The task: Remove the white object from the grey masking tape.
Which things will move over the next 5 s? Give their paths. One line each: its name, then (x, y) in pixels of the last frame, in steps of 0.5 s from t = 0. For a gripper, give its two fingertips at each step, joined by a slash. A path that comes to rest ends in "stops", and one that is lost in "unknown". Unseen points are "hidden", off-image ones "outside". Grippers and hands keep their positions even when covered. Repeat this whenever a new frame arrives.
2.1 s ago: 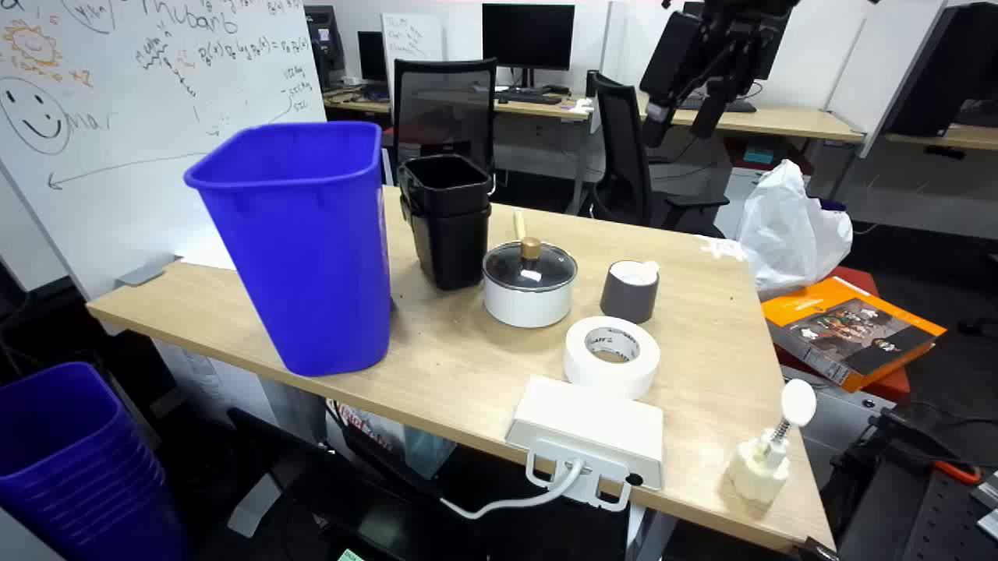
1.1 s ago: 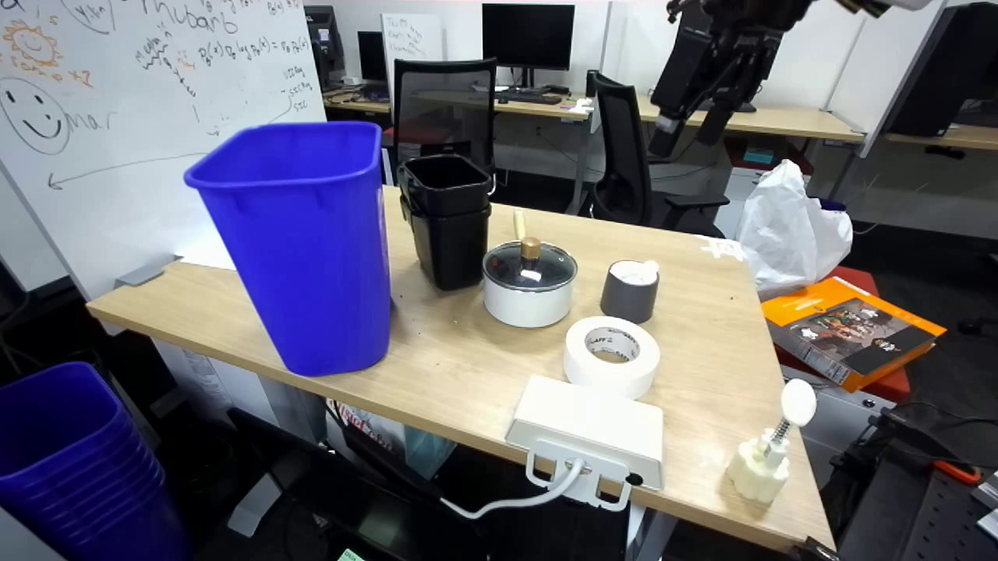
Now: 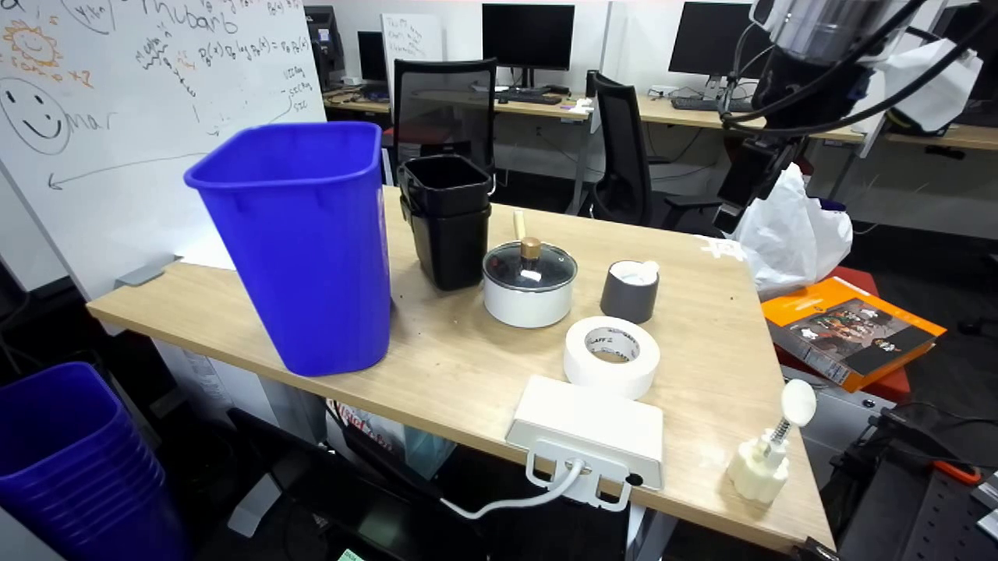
gripper: (752, 194)/(724, 226) (752, 194)/(724, 226) (755, 198)/(726, 230) (767, 218)/(734, 249) (777, 236)/(741, 264) (777, 234)/(740, 264) (764, 245)/(728, 273) (745, 264)/(711, 288) (730, 277)/(697, 300) stops

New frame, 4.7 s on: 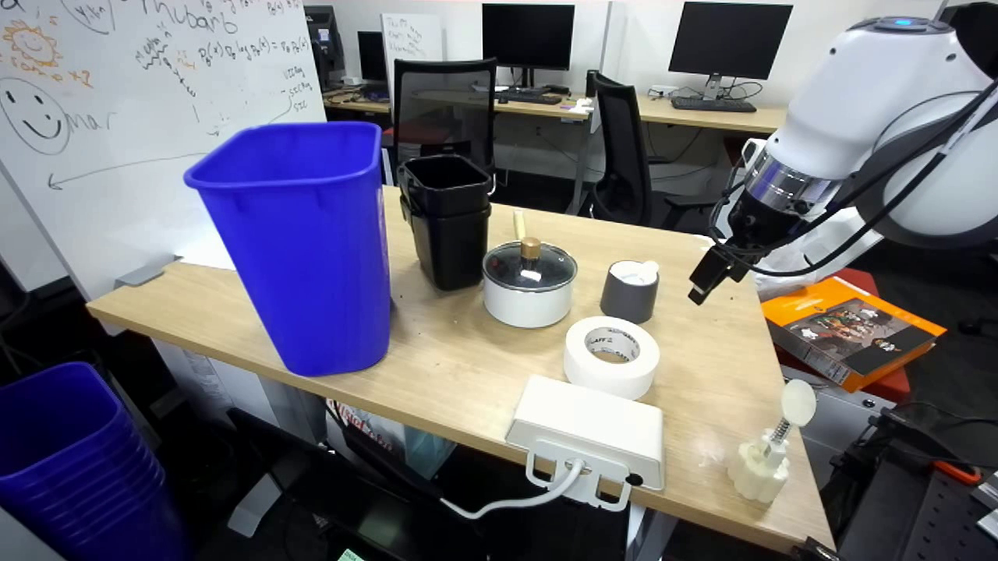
gripper: (730, 277)/(696, 299) (731, 276)/(697, 299) (735, 263)/(701, 285) (716, 274)/(681, 292) (693, 283)/(656, 296) (678, 306)/(640, 317) (677, 309)/(639, 320) (677, 309)/(639, 319) (659, 282)/(622, 291) (652, 273)/(616, 284) (647, 260)/(613, 272)

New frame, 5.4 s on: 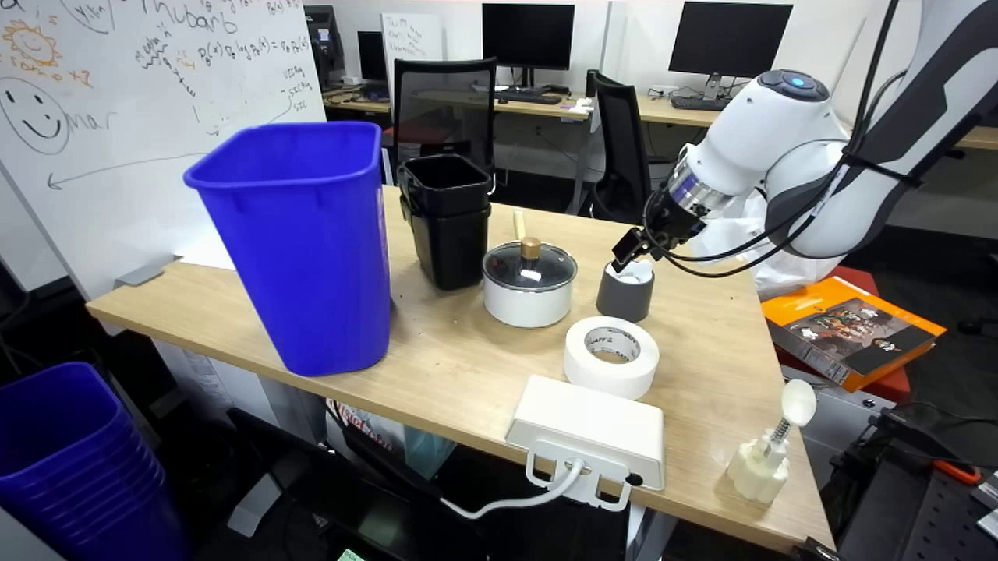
gripper: (651, 257)/(617, 270) (643, 258)/(608, 268) (643, 258)/(609, 267) (643, 258)/(609, 267) (643, 258)/(609, 268) (643, 264)/(609, 276) (631, 262)/(600, 274) (622, 250)/(592, 262) (612, 235)/(579, 247) (592, 245)/(566, 259) (612, 234)/(596, 255)

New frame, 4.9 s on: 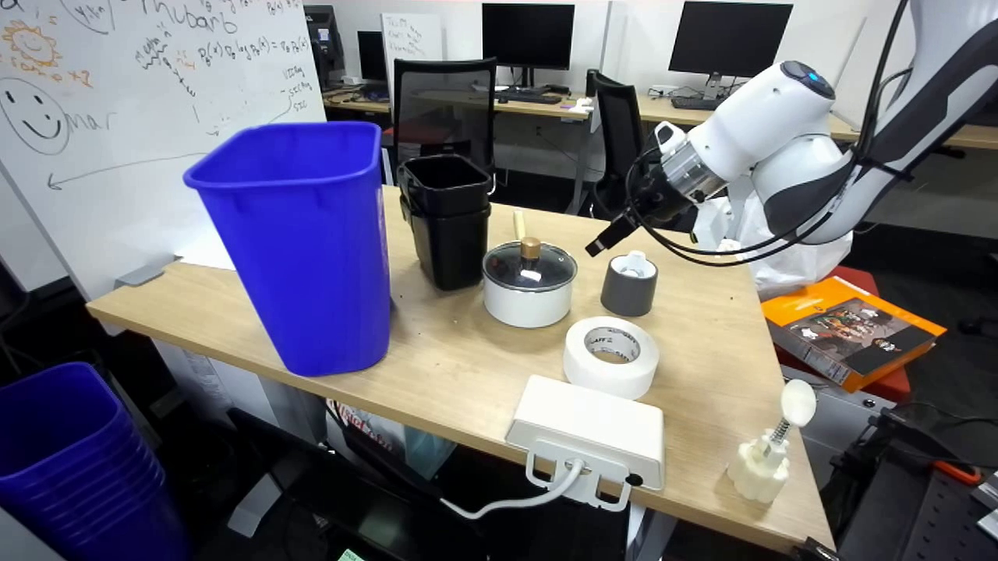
gripper: (608, 234)/(590, 253) (631, 238)/(623, 264) (638, 226)/(630, 253) (647, 234)/(639, 262) (656, 239)/(643, 264) (653, 234)/(634, 255) (647, 239)/(634, 251) (649, 246)/(637, 254) (664, 251)/(637, 265) (654, 253)/(625, 265) (634, 242)/(613, 250)

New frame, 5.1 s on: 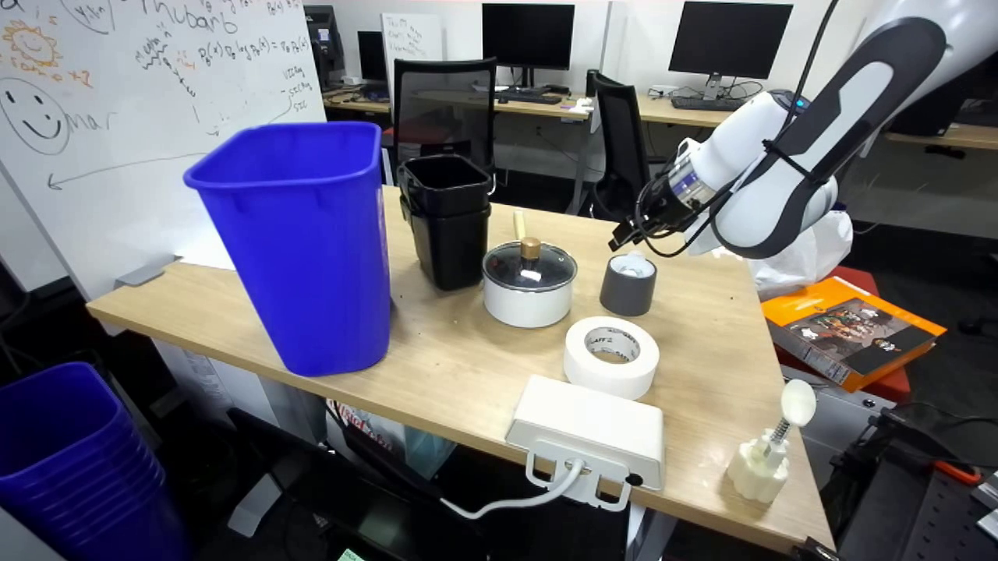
gripper: (632, 240)/(613, 248) (635, 245)/(614, 254) (648, 249)/(619, 260) (644, 253)/(616, 263) (644, 258)/(621, 268) (643, 259)/(626, 266) (634, 257)/(628, 260) (630, 256)/(626, 258) (626, 256)/(622, 258) (632, 252)/(615, 259) (630, 248)/(612, 256)

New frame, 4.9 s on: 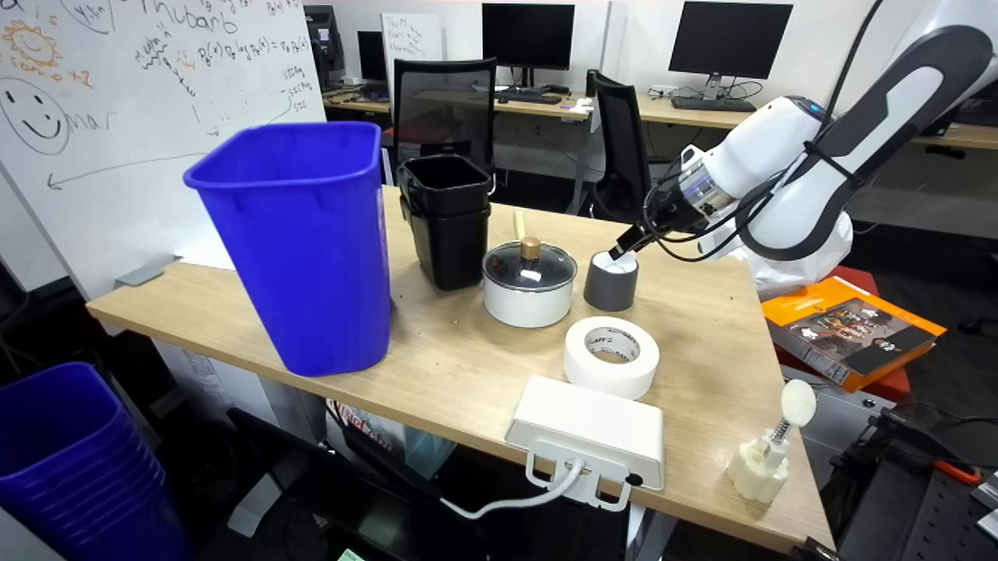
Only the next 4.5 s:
grey tape roll: (611, 280) (611, 280) (611, 280) (611, 280) (611, 280) (613, 280) (616, 276) (620, 269) (627, 264) (632, 263)
white crumpled tissue: (613, 270) (613, 270) (613, 270) (613, 270) (613, 270) (615, 268) (619, 260) (624, 248) (627, 236) (623, 221)
gripper: (632, 248)/(613, 256) (627, 246)/(612, 253) (627, 254)/(614, 261) (625, 252)/(618, 257) (624, 251)/(618, 255) (624, 249)/(623, 249) (626, 242)/(626, 242) (630, 220)/(630, 220) (644, 213)/(644, 214) (640, 191)/(639, 191)

